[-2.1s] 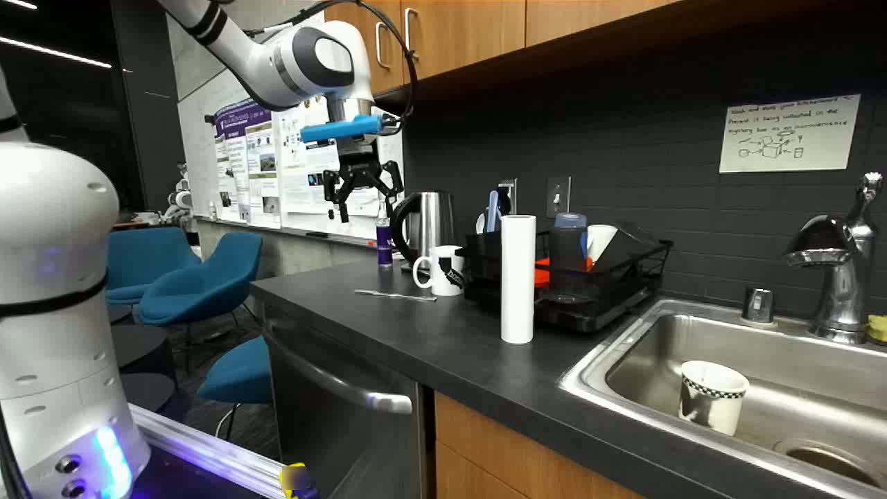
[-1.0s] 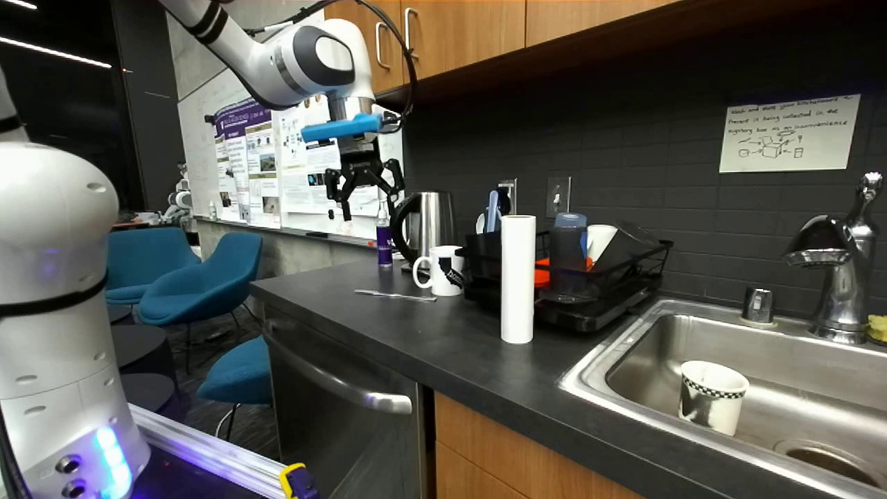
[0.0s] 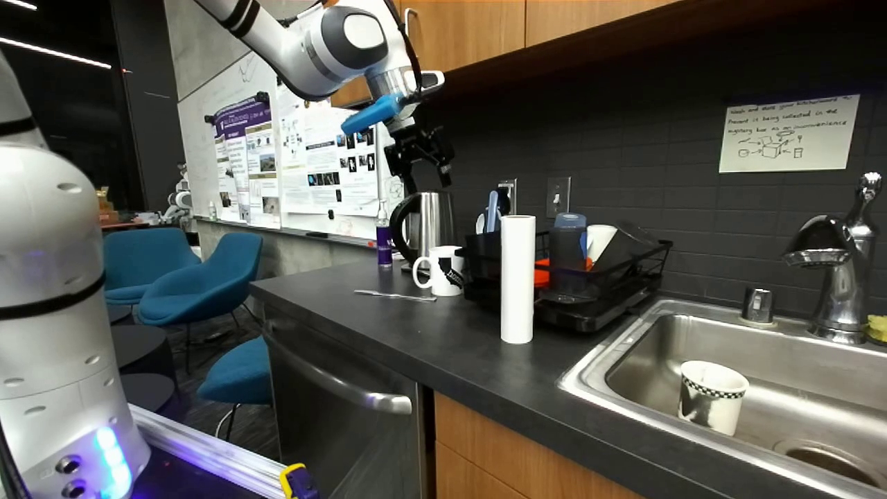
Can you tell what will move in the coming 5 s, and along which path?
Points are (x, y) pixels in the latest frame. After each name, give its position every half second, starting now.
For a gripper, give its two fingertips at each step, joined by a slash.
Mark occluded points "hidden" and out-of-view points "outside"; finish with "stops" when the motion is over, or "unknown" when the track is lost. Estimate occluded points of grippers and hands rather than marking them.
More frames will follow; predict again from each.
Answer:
gripper: (447, 188)/(415, 195) (476, 183)/(452, 192) (489, 186)/(468, 196) (502, 184)/(483, 196) (509, 193)/(490, 205) (507, 184)/(488, 196) (511, 183)/(493, 195) (512, 195)/(499, 203) (508, 203)/(506, 205) (498, 212)/(493, 215) (494, 206)/(479, 212)

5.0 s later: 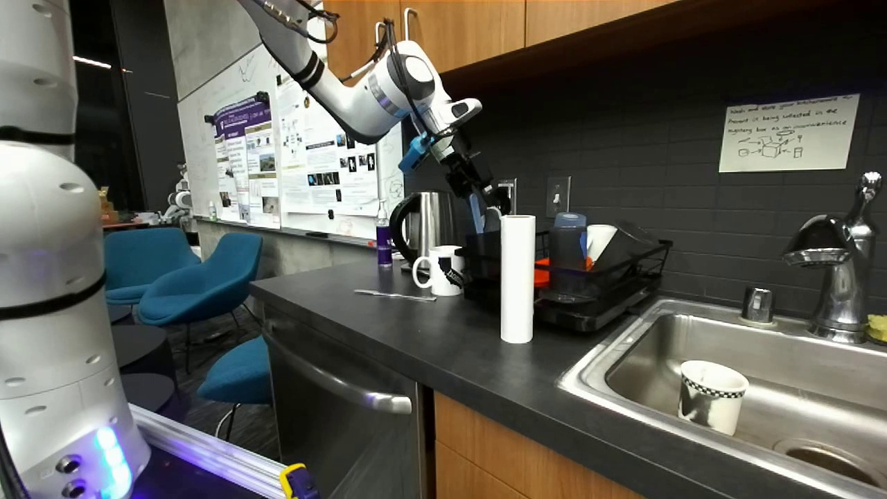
blue plastic utensil: (480, 227) (480, 227) (480, 227) (472, 217) (464, 204) (455, 192) (443, 194) (431, 196) (430, 210) (433, 221) (435, 220)
gripper: (494, 206)/(479, 212) (482, 207)/(463, 212) (479, 210)/(467, 213) (475, 210)/(473, 210) (472, 192)/(471, 192) (453, 164)/(451, 164) (425, 155)/(423, 156) (423, 170)/(421, 170) (427, 188)/(425, 188) stops

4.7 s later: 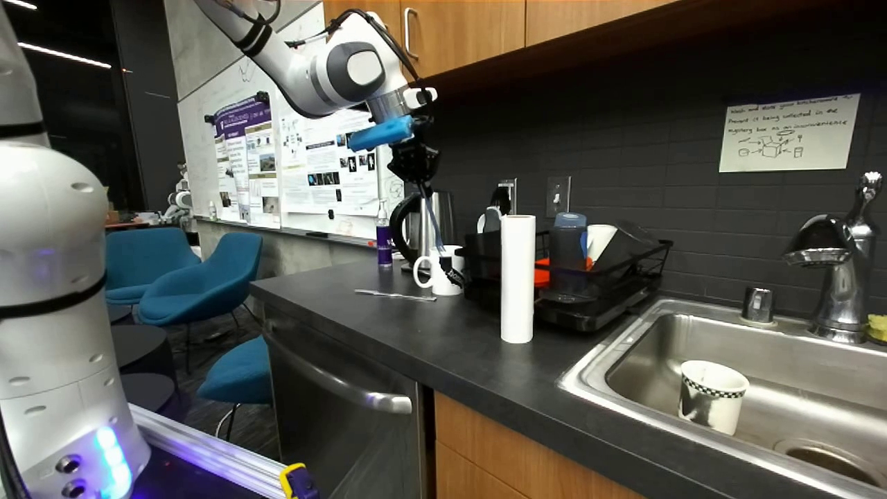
blue plastic utensil: (434, 223) (435, 218) (436, 224) (437, 231) (438, 241) (440, 251) (442, 259) stops
gripper: (430, 198)/(427, 198) (432, 191)/(430, 191) (433, 194)/(430, 194) (433, 205)/(431, 206) (440, 205)/(425, 208) (430, 201)/(398, 204) (410, 204)/(373, 204) (396, 221)/(363, 219) (383, 241)/(364, 236) (391, 256)/(385, 248) (392, 264)/(394, 254)

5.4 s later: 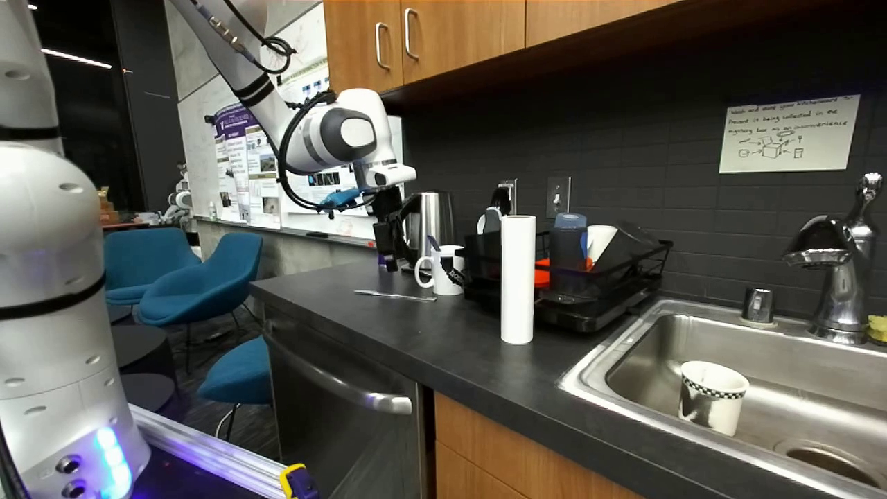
gripper: (395, 272)/(401, 260) (408, 278)/(417, 266) (414, 288)/(424, 277) (413, 290)/(423, 279) (416, 291)/(425, 279) (418, 293)/(426, 280) (415, 294)/(422, 280) (409, 299)/(418, 286) (409, 295)/(419, 283) (410, 298)/(420, 287) (411, 305)/(422, 295)

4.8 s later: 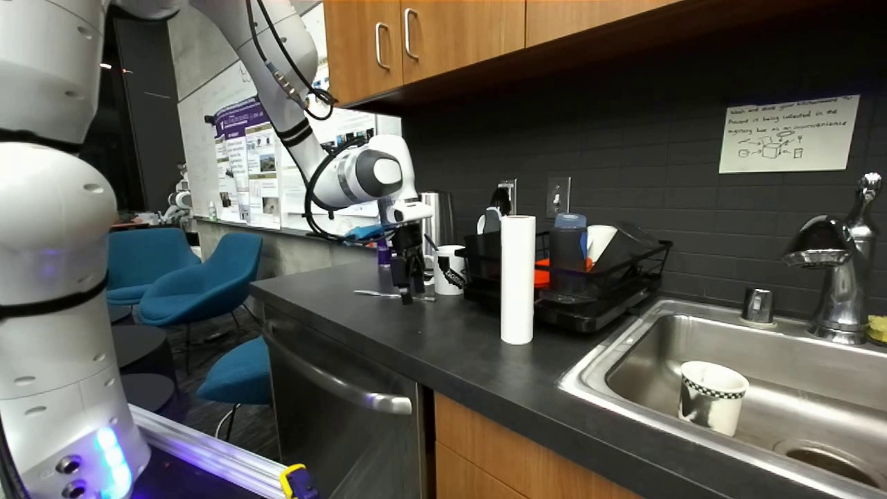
silver table knife: (394, 295) (395, 295) (395, 295) (395, 295) (395, 295) (396, 295) (393, 296) (386, 297) (377, 285) (368, 268) (376, 256)
gripper: (410, 304)/(421, 294) (415, 303)/(426, 293) (417, 304)/(429, 294) (418, 305)/(428, 296) (418, 307)/(429, 298) (424, 304)/(430, 298) (427, 302)/(429, 300) (427, 299)/(428, 297) (419, 287)/(420, 284) (411, 268)/(412, 264) (418, 246)/(417, 243)

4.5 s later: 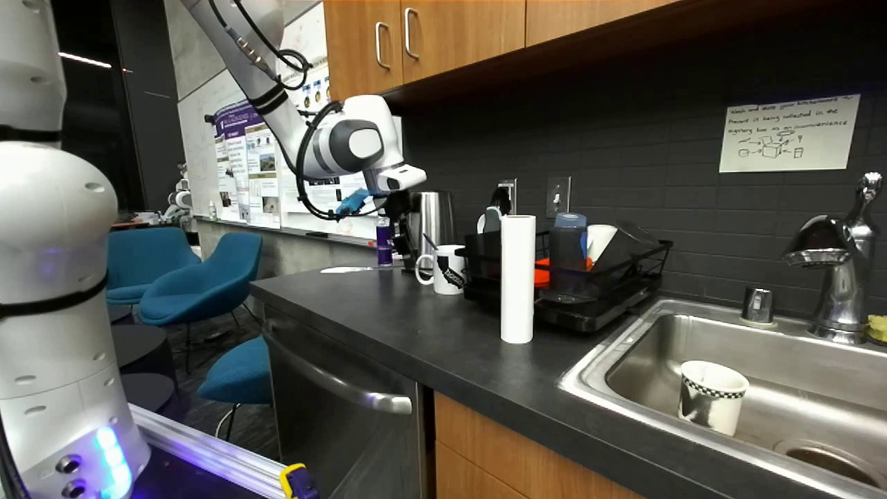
silver table knife: (367, 269) (375, 257) (383, 245) (391, 233) (401, 222) (411, 210) (425, 201) (434, 199) stops
gripper: (412, 269)/(412, 266) (417, 247)/(416, 244) (427, 228)/(426, 226) (431, 214)/(429, 212) (440, 194)/(439, 193) (448, 184)/(447, 182) (461, 167)/(460, 165) (465, 161)/(465, 160) (465, 164)/(465, 162) (466, 162)/(467, 160) (467, 156)/(468, 154)

